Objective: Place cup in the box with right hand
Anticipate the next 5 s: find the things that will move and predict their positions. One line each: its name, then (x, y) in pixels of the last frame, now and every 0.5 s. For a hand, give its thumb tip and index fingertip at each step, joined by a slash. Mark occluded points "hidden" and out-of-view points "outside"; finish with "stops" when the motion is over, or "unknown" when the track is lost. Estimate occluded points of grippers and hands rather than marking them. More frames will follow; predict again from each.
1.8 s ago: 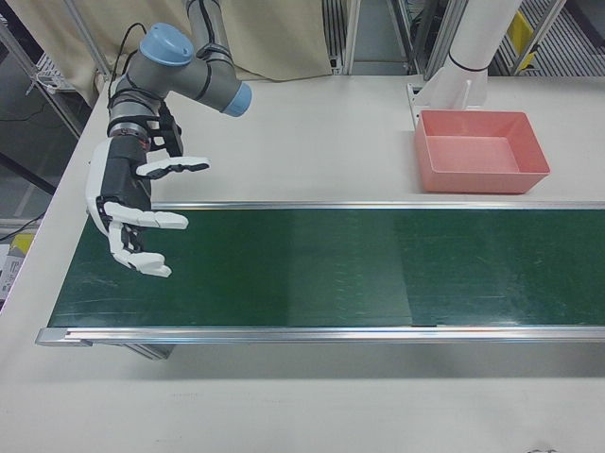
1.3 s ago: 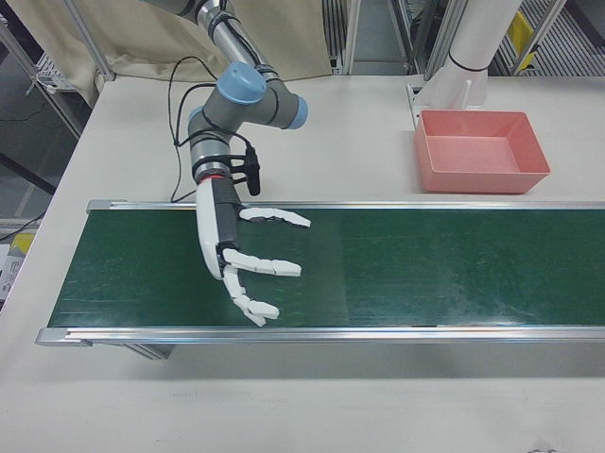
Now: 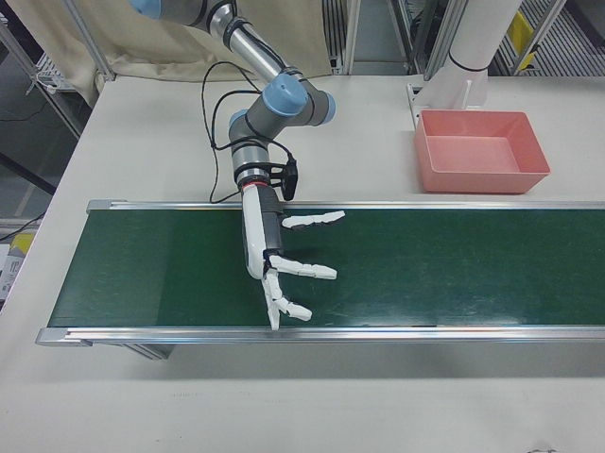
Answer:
blue plastic cup: hidden hidden hidden (568, 260) (518, 260) (451, 258) (389, 256) (334, 252) (341, 223) (433, 154) (496, 106)
white five-fingered robot hand: (344, 213)/(336, 275) (347, 222)/(338, 281) (351, 228)/(342, 288) (358, 227)/(351, 292) (364, 225)/(356, 295) (367, 225)/(358, 295) (370, 227)/(359, 292) (363, 226)/(356, 285) (349, 199)/(362, 249) (437, 134)/(463, 174) (497, 90)/(531, 123)

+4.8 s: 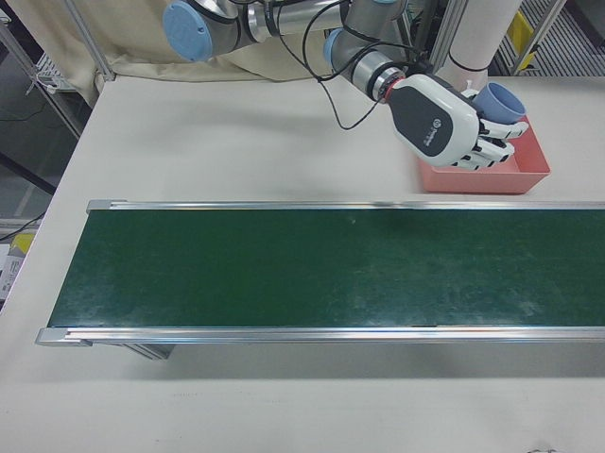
blue plastic cup: (493, 109) (501, 100) (510, 91) (511, 101) (501, 138) (497, 166) (506, 171) stops
white five-fingered robot hand: (494, 93)/(527, 126) (502, 85)/(538, 118) (510, 78)/(549, 110) (514, 71)/(554, 107) (512, 65)/(550, 110) (501, 74)/(534, 122) (458, 118)/(478, 161) (353, 177)/(344, 247) (296, 215)/(275, 294) (301, 221)/(281, 294) (313, 221)/(290, 291)

